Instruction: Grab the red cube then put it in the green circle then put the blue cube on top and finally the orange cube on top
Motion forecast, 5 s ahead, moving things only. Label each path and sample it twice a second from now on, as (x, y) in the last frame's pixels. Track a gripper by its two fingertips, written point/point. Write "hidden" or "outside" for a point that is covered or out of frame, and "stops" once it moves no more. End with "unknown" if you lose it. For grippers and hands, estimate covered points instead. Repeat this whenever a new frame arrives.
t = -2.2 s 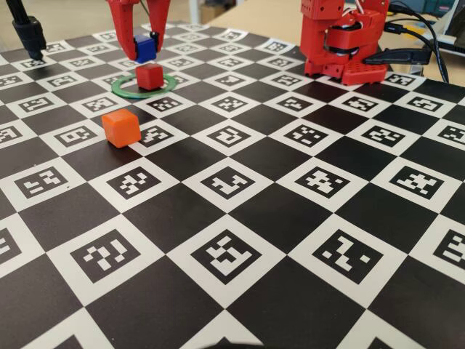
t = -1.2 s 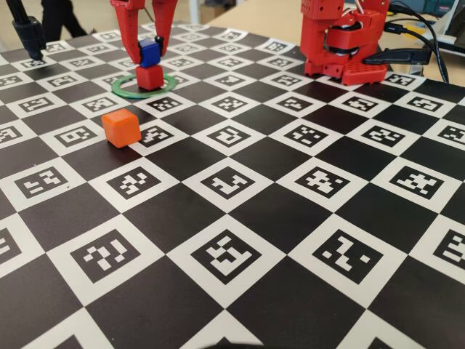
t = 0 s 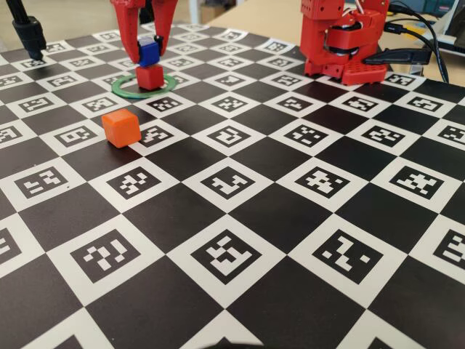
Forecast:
red robot gripper: (136, 63)/(161, 56) (138, 65)/(163, 57) (139, 65)/(165, 56) (134, 54)/(167, 46) (130, 44)/(170, 36) (128, 15)/(173, 11) (118, 10)/(172, 10) (95, 37)/(155, 34) (71, 66)/(137, 60) (73, 99)/(138, 86) (81, 126)/(143, 107)

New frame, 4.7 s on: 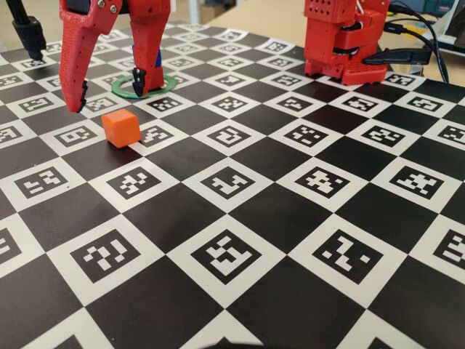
orange cube: (121, 128) (121, 128) (121, 128) (121, 128) (127, 126) (136, 94) (147, 42) hidden hidden hidden (142, 0)
red robot gripper: (76, 113)/(139, 97) (84, 135)/(145, 114) (86, 152)/(147, 132) (82, 151)/(145, 133) (104, 147)/(146, 131) (120, 109)/(152, 98) (133, 50)/(161, 43) outside outside outside (126, 6)/(151, 0)

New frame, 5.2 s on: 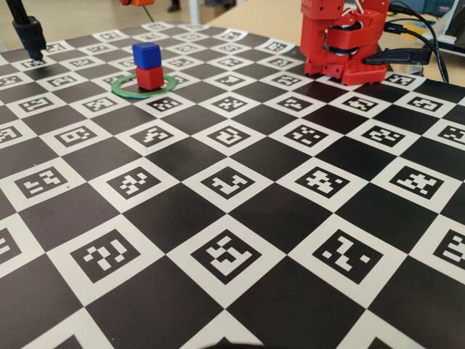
orange cube: (142, 0) (149, 1) (144, 8) (144, 14) (143, 18) (143, 21) (143, 24) (144, 28) (145, 32) stops
red robot gripper: (126, 6)/(151, 0) (134, 12)/(158, 5) (128, 21)/(155, 14) (128, 28)/(156, 21) (128, 32)/(156, 25) (128, 35)/(156, 28) (128, 38)/(156, 31) (129, 41)/(157, 35) (130, 45)/(158, 39) stops

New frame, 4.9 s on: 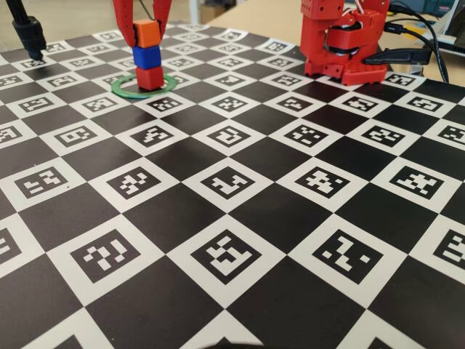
red robot gripper: (132, 47)/(160, 41) (119, 52)/(160, 43) (118, 30)/(163, 24) outside outside outside (253, 40)/(251, 38) (270, 77)/(266, 75) (274, 86)/(270, 85) (274, 88)/(270, 87) (275, 90)/(270, 90)

